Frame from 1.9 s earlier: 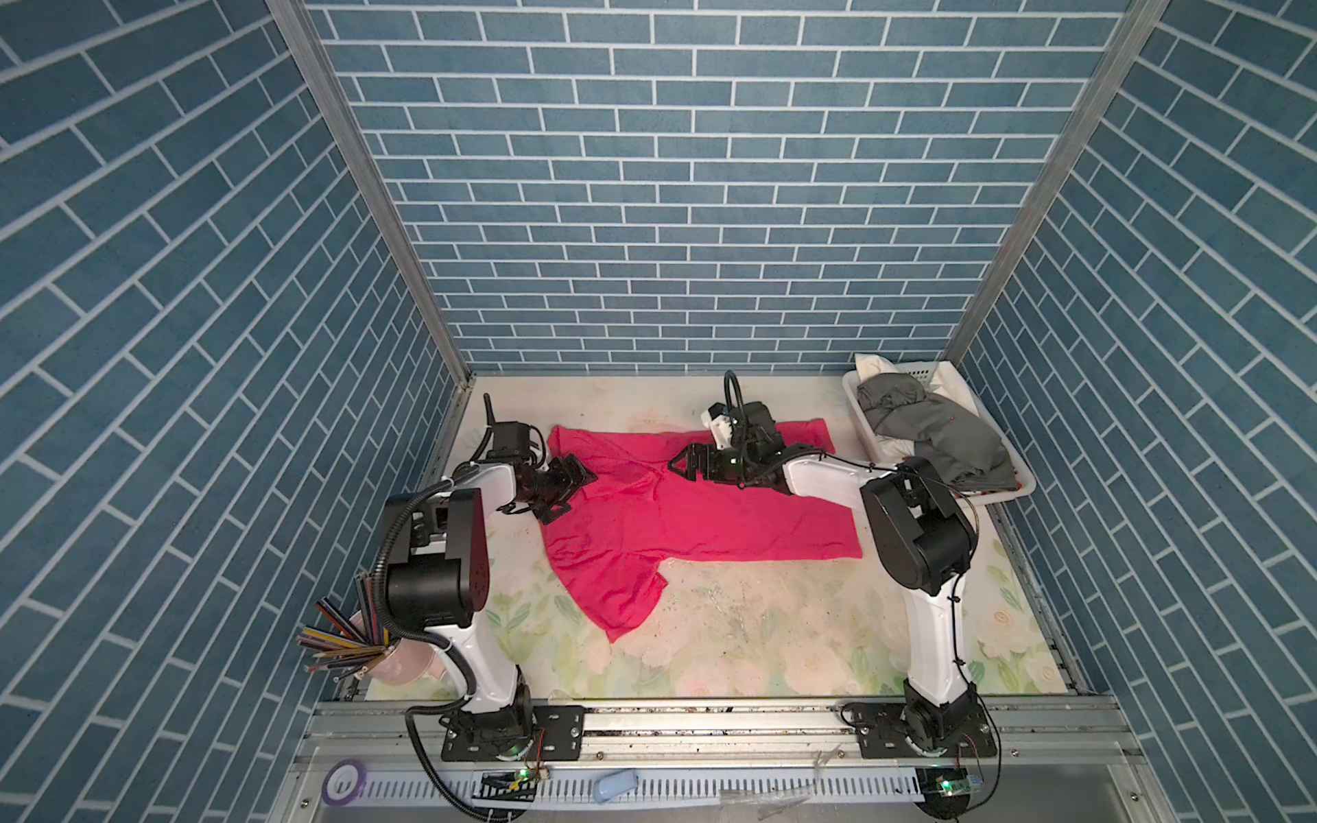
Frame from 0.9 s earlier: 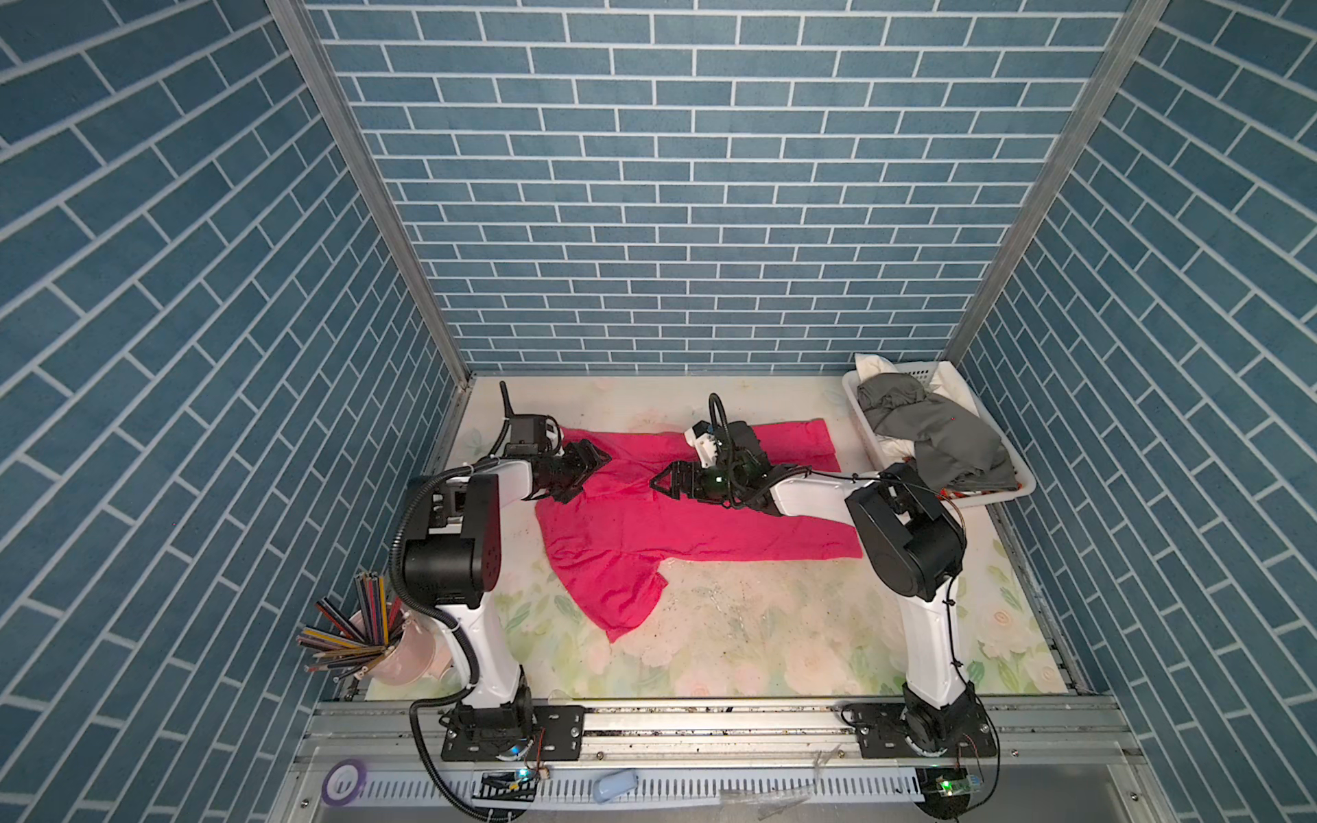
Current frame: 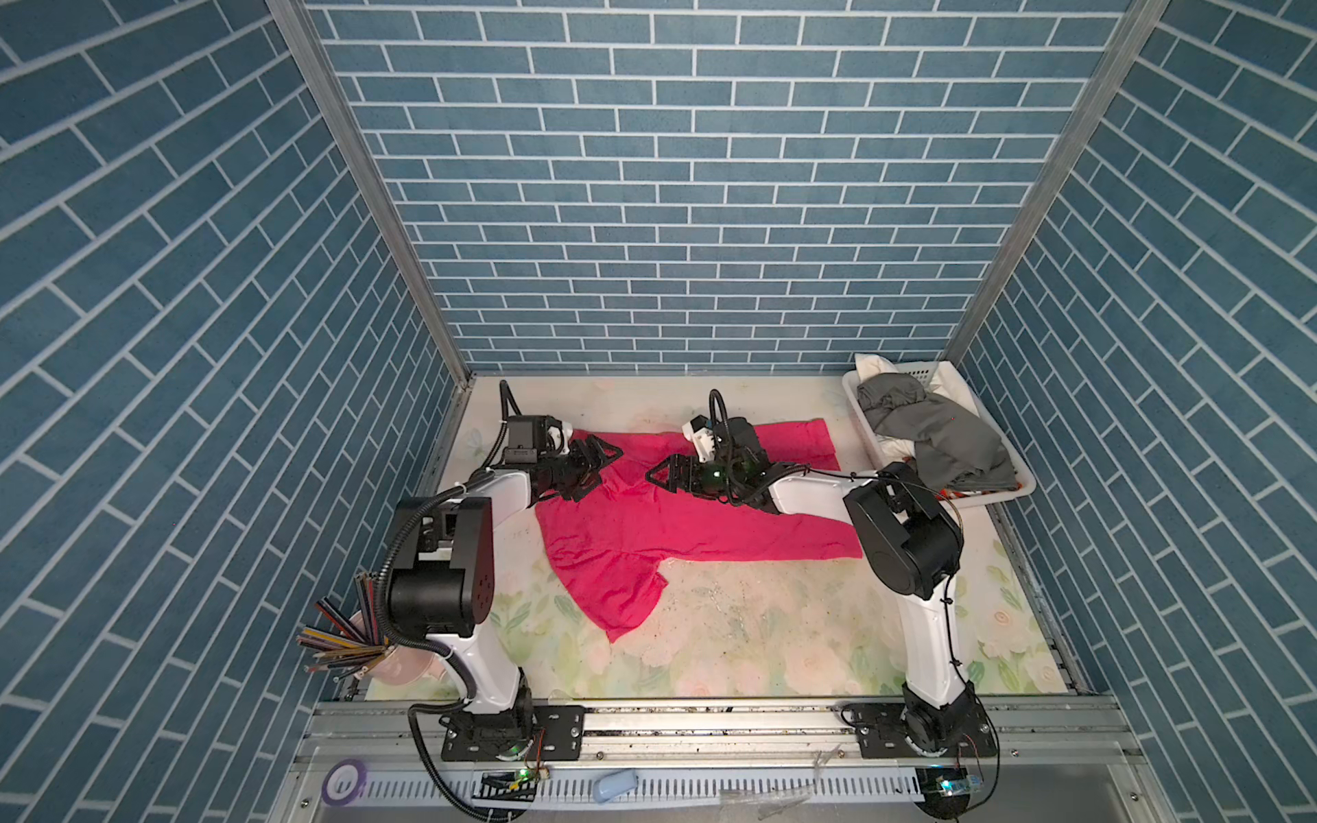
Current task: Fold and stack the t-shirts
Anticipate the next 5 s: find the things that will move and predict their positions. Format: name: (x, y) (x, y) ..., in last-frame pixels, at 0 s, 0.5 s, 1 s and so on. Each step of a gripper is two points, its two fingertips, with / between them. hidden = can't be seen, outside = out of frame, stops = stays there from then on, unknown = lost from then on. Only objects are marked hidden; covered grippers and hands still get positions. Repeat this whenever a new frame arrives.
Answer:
pink t-shirt: (681, 508) (681, 508) (681, 508) (681, 508) (681, 510) (678, 507) (675, 503) (675, 502) (665, 490) (656, 479) (656, 479)
robot's left gripper: (604, 477)/(622, 452) (599, 472)/(614, 445) (595, 469)/(610, 441) (599, 458)/(615, 432) (593, 447)/(609, 421) (588, 431)/(606, 408) (578, 427)/(604, 406) (591, 459)/(615, 434) (581, 426)/(603, 403) (569, 419)/(595, 395) (569, 483)/(591, 459)
robot's right gripper: (647, 476)/(674, 483) (647, 474)/(673, 483) (632, 488)/(656, 489) (639, 497)/(654, 496) (645, 491)/(646, 491) (648, 489)/(663, 488) (727, 436)/(761, 444) (756, 432)/(786, 445) (774, 416)/(804, 430) (761, 419)/(791, 432) (726, 431)/(756, 440)

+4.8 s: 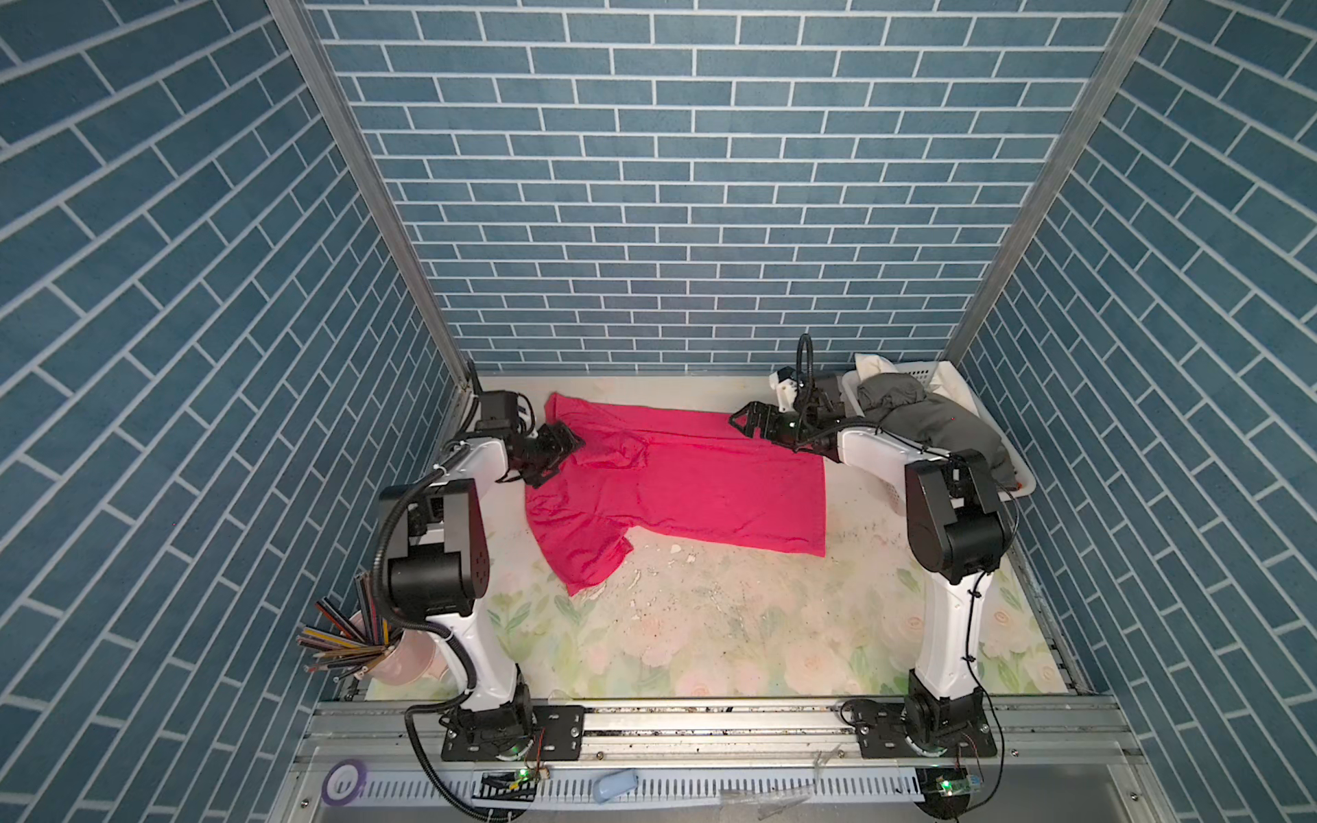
robot's left gripper: (560, 467)/(584, 441) (576, 465)/(596, 443) (577, 444)/(595, 424) (592, 444)/(605, 423) (589, 429)/(601, 407) (591, 432)/(602, 409) (591, 434)/(601, 410) (585, 434)/(595, 410) (574, 446)/(590, 422) (570, 456)/(590, 435) (585, 459)/(602, 438)
robot's right gripper: (732, 419)/(761, 429) (726, 449)/(755, 460) (715, 456)/(744, 466) (713, 456)/(741, 465) (698, 459)/(727, 467) (656, 457)/(684, 462) (627, 459)/(650, 462) (632, 462)/(634, 463) (616, 457)/(618, 457) (611, 449)/(612, 450) (614, 439)/(617, 441)

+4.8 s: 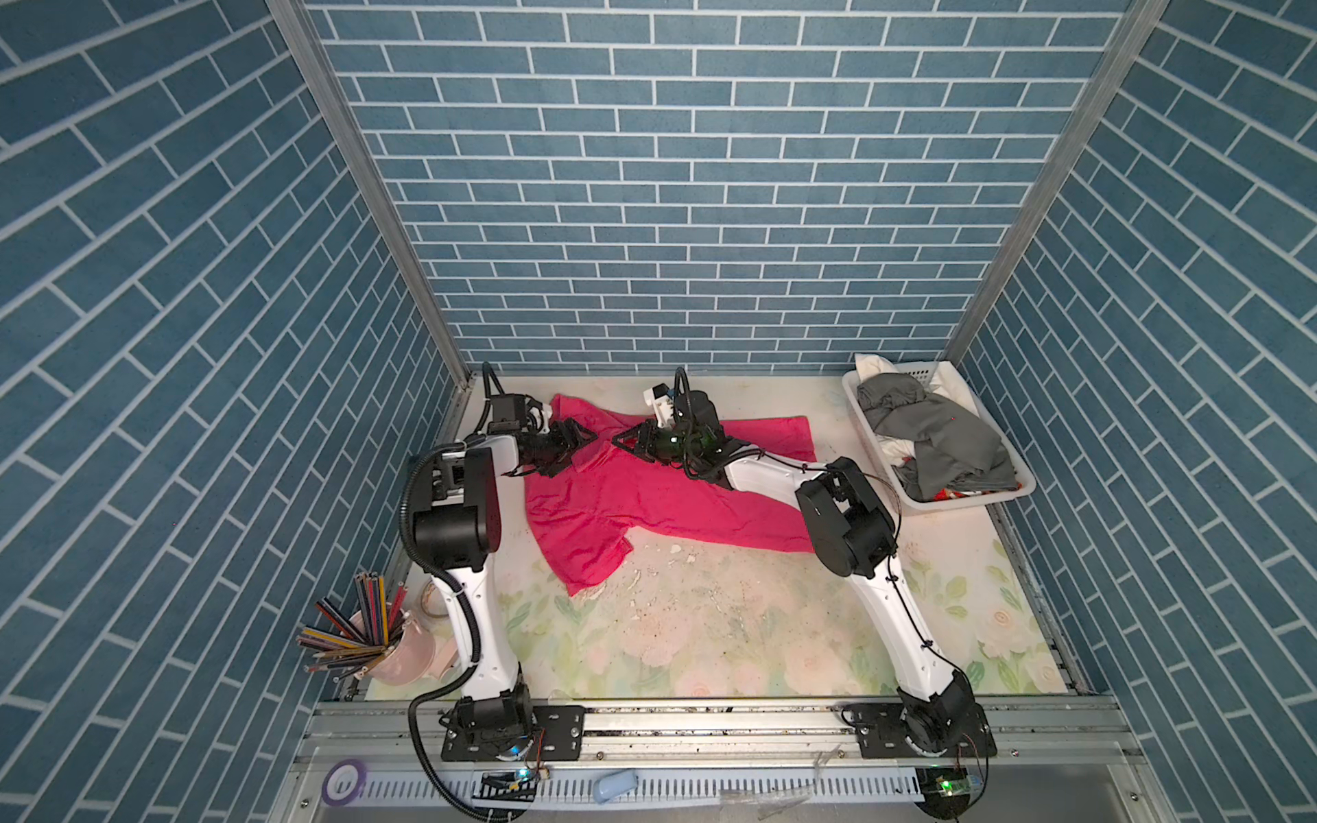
robot's left gripper: (577, 457)/(596, 436) (592, 468)/(606, 444) (593, 448)/(605, 425) (592, 463)/(604, 443) (590, 471)/(596, 465) (589, 469)/(592, 465) (579, 478)/(583, 474) (578, 470)/(586, 464) (586, 469)/(592, 465) (586, 463)/(587, 463) (580, 476)/(581, 475)
robot's right gripper: (611, 440)/(612, 441) (615, 436)/(623, 442) (636, 456)/(658, 470) (666, 441)/(690, 454) (670, 443)/(694, 456) (672, 448)/(695, 460) (673, 447)/(696, 459) (674, 446)/(697, 459) (675, 445)/(696, 459) (677, 447)/(699, 461) (683, 433)/(705, 447)

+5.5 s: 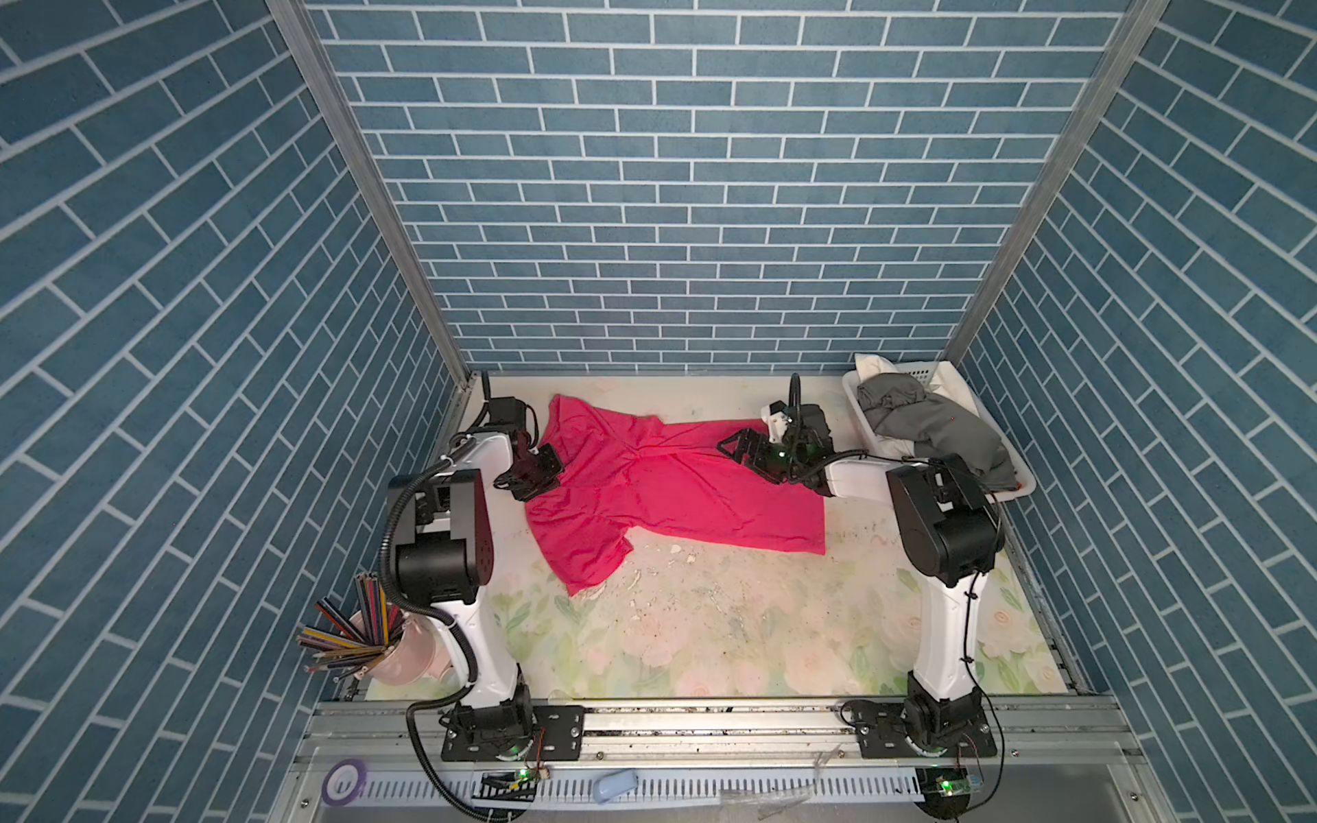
robot's left gripper: (559, 484)/(559, 483) (550, 430)/(581, 407) (605, 428)/(630, 406) (572, 426)/(594, 402) (549, 399)/(582, 380) (541, 479)/(575, 456) (557, 504)/(587, 478) (561, 510)/(589, 482) (568, 541)/(595, 510) (565, 587)/(598, 556) (594, 573)/(595, 572)
robot's right gripper: (717, 446)/(743, 462) (755, 409)/(782, 425) (748, 420)/(773, 438) (760, 407)/(784, 426) (760, 408)/(789, 426) (785, 503)/(825, 523) (787, 538)/(810, 563) (810, 543)/(811, 544) (845, 514)/(846, 515) (832, 510)/(833, 510) (832, 506)/(832, 506)

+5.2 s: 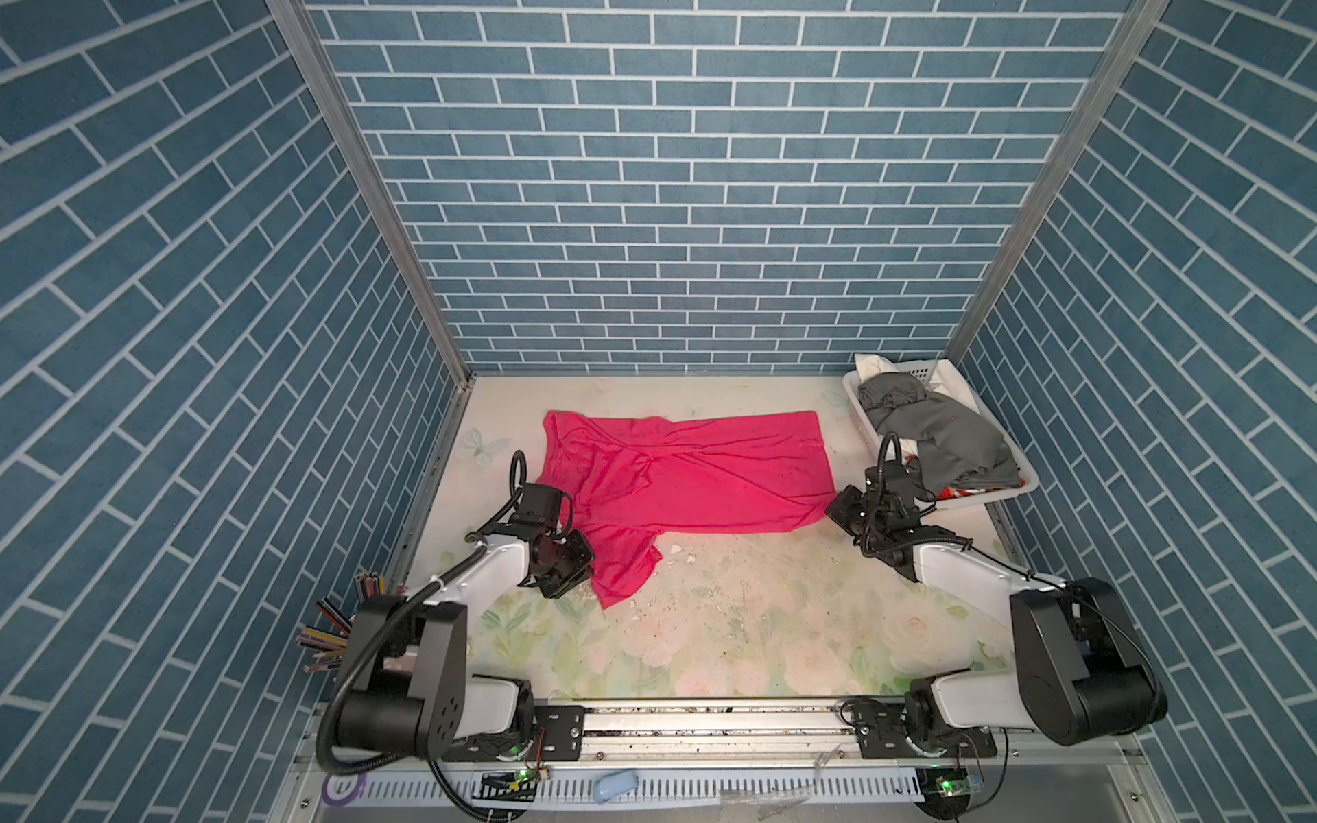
pink t-shirt: (671, 479) (681, 464) (684, 456) (681, 454) (679, 453) (679, 453) (679, 453) (679, 453) (680, 462) (681, 472) (681, 479)
robot's left gripper: (593, 573)/(594, 572) (596, 487)/(597, 487) (595, 431)/(595, 430) (591, 429)/(591, 428) (581, 425)/(590, 416) (567, 463)/(596, 438) (556, 515)/(578, 482) (556, 488)/(556, 487) (532, 490)/(533, 489) (538, 516)/(551, 494) (562, 463)/(580, 432)
robot's right gripper: (834, 503)/(835, 503) (831, 479)/(831, 480) (828, 451)/(829, 451) (832, 454)/(834, 455) (808, 445)/(835, 459) (808, 476)/(837, 492) (813, 482)/(826, 492) (822, 487)/(823, 487) (837, 502)/(838, 503) (842, 517)/(858, 525) (728, 448)/(760, 463)

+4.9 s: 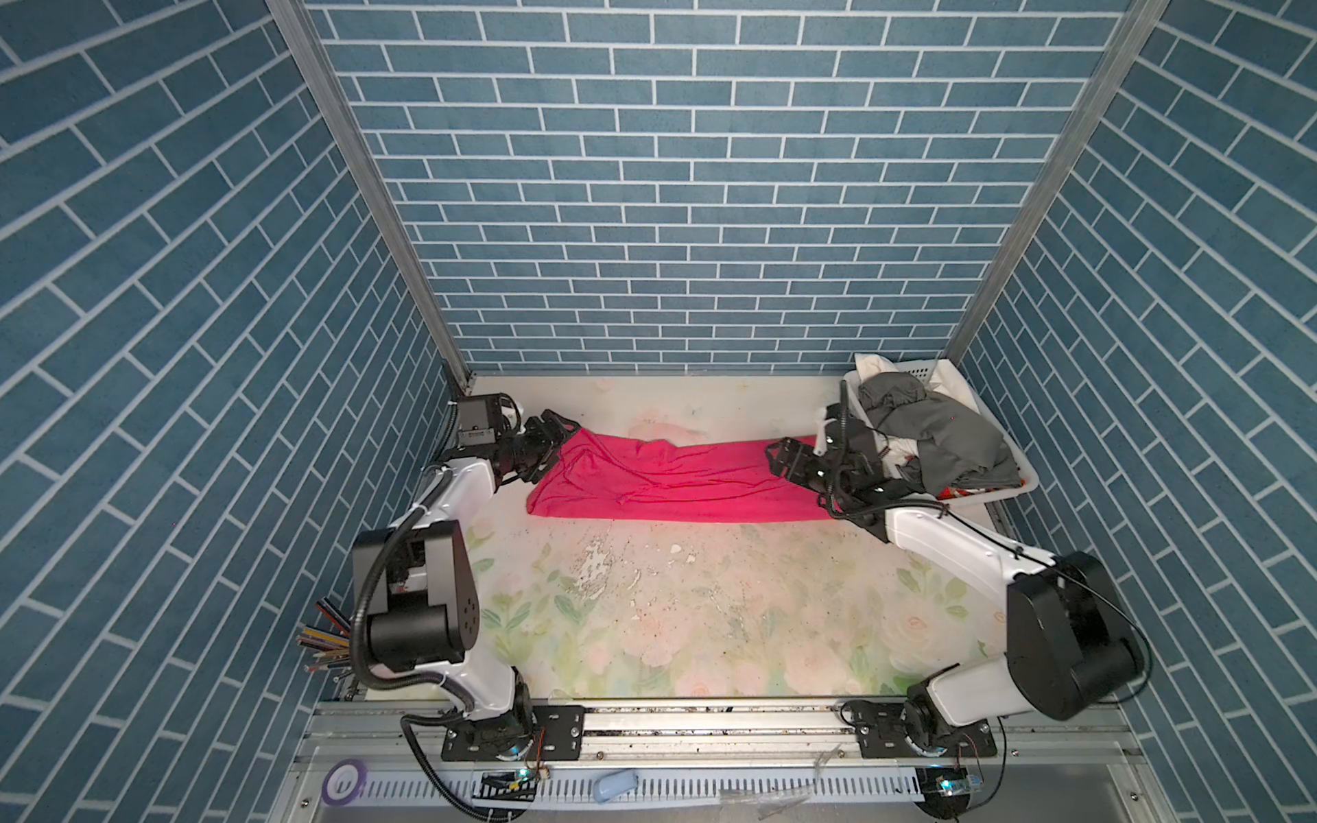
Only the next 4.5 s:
robot's left gripper: (557, 456)/(577, 426) (555, 483)/(568, 449) (547, 499)/(558, 465) (547, 500)/(557, 466) (544, 499)/(556, 466) (566, 456)/(592, 431) (589, 474)/(610, 446) (593, 432)/(613, 405) (569, 482)/(591, 452) (575, 464)/(594, 436)
robot's right gripper: (767, 450)/(800, 464) (623, 484)/(648, 504) (601, 481)/(621, 506) (609, 433)/(620, 461) (654, 408)/(664, 439) (727, 425)/(767, 429) (718, 473)/(756, 470) (731, 484)/(769, 480) (756, 476)/(795, 471) (770, 495)/(810, 492)

